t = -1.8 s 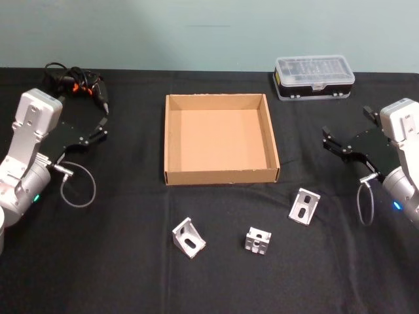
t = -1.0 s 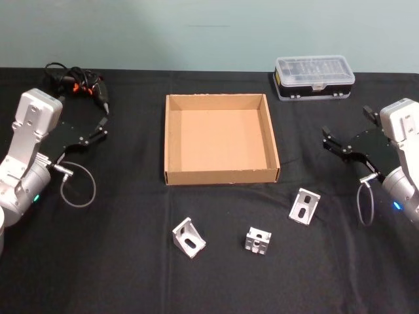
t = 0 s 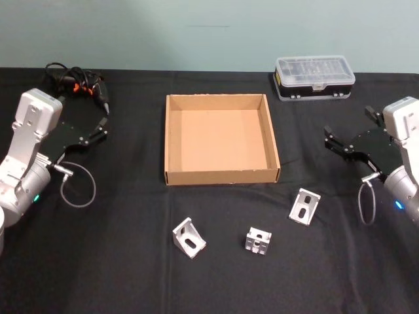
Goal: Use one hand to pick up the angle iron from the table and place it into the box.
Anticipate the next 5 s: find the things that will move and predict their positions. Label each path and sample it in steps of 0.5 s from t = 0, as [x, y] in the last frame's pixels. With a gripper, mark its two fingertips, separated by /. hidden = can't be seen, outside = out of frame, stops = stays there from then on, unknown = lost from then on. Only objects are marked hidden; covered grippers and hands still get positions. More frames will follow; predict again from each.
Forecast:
silver angle bracket: [304, 207] [304, 207] [304, 207] [304, 207] [304, 207] [304, 207] [304, 207] [306, 208] [308, 205] [306, 199] [305, 173]
robot's right gripper: [328, 130]/[366, 111] [338, 118]/[377, 95] [329, 136]/[361, 109] [309, 182]/[333, 152] [304, 205]/[322, 172] [307, 209]/[324, 175] [307, 213]/[321, 181] [311, 202]/[319, 186] [313, 197]/[315, 193] [312, 190]/[314, 186] [312, 165]/[314, 161]

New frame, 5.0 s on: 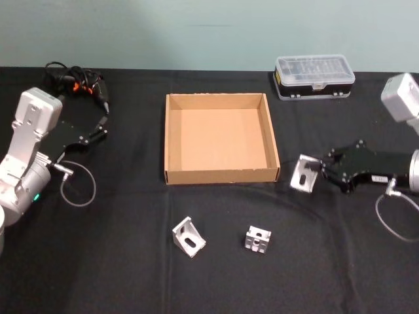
silver angle bracket: [305, 173] [271, 126] [231, 107] [230, 117] [231, 127] [232, 131] stops
robot's right gripper: [312, 165]/[314, 161] [276, 116]/[278, 112] [236, 102]/[238, 98] [234, 113]/[236, 109] [232, 117]/[237, 109] [232, 113]/[246, 92] [248, 104]/[275, 75] [252, 138]/[277, 105] [238, 196]/[257, 160] [238, 229]/[253, 189] [245, 249]/[257, 207]

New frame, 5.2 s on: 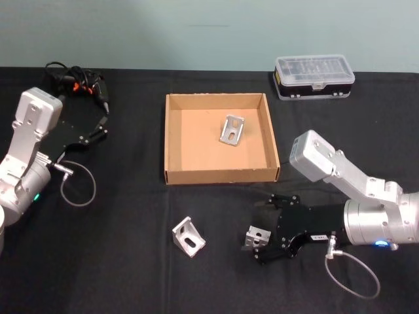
silver angle bracket: [258, 241] [258, 241] [258, 241] [258, 240] [257, 233] [255, 203] [261, 157] [264, 134] [260, 142] [240, 150] [234, 152]
robot's right gripper: [247, 252]/[258, 210] [249, 260]/[260, 218] [249, 262]/[258, 220] [248, 253]/[253, 228] [250, 242]/[251, 235] [248, 230]/[249, 226] [257, 145]/[259, 141] [261, 130]/[263, 126] [252, 142]/[254, 138] [246, 147]/[253, 135] [244, 149]/[260, 120]

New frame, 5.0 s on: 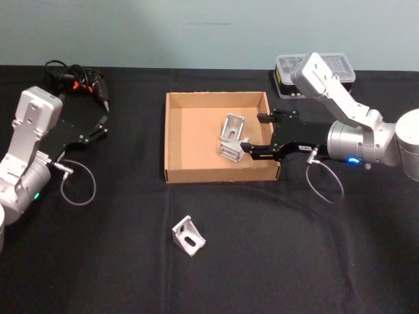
silver angle bracket: [188, 238] [188, 238] [188, 238] [188, 238] [188, 238] [188, 238] [188, 238] [188, 238] [188, 238] [187, 235] [186, 227]
robot's right gripper: [244, 149]/[260, 120] [233, 136]/[253, 101] [199, 169]/[220, 131] [189, 204]/[208, 165] [180, 235]/[197, 195] [180, 246]/[197, 206] [175, 252]/[192, 212] [171, 252]/[188, 213] [171, 249]/[185, 217] [173, 240]/[182, 222] [172, 233]/[181, 215]

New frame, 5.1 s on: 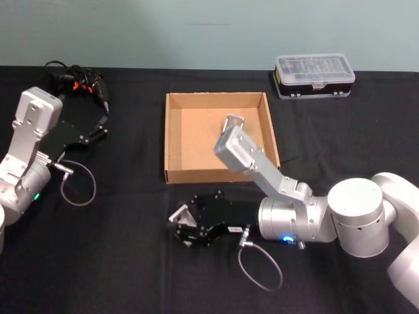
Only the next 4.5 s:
silver angle bracket: [185, 225] [189, 173] [201, 138] [199, 130] [191, 130] [185, 130] stops
robot's right gripper: [170, 226]/[179, 208] [177, 165]/[188, 149] [192, 131]/[203, 117] [189, 129]/[200, 116] [187, 132]/[200, 115] [187, 128]/[211, 101] [227, 98]/[258, 75] [293, 85]/[330, 70] [308, 95]/[346, 82] [307, 93]/[345, 81]

